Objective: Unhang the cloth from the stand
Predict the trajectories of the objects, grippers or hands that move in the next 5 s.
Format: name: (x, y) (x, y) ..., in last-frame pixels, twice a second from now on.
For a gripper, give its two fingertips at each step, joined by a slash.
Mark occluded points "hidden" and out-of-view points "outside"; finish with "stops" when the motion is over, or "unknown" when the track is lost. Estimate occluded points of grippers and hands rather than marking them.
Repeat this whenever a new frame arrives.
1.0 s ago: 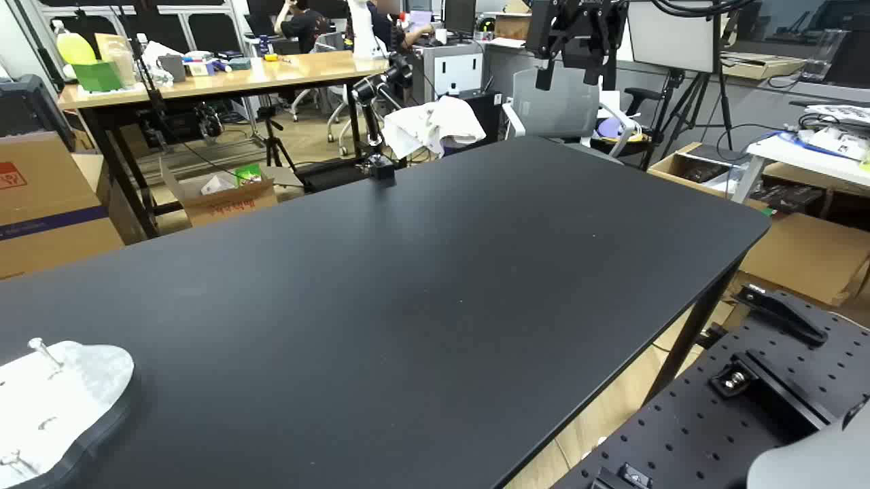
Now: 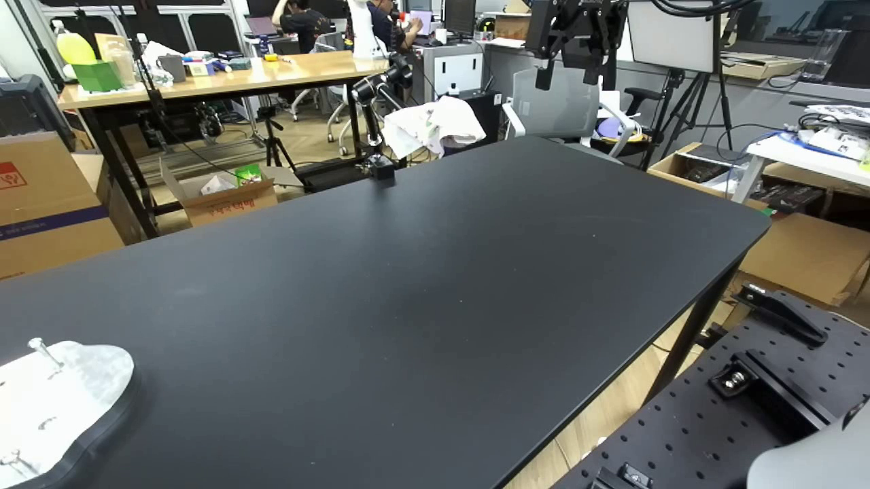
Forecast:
white patterned cloth: (432, 126) (432, 126) (432, 126) (432, 127) (432, 129) (435, 128) (446, 127) (449, 141) (436, 209) (418, 269) (406, 273)
black robot gripper: (542, 90)/(590, 84) (501, 88)/(545, 82) (453, 103)/(491, 95) (446, 114)/(474, 106) (451, 113)/(462, 110) (452, 107)/(457, 106) (452, 110)/(457, 108) (456, 153)/(461, 151) (453, 200)/(459, 196) (446, 213)/(454, 207) (439, 201)/(451, 192)

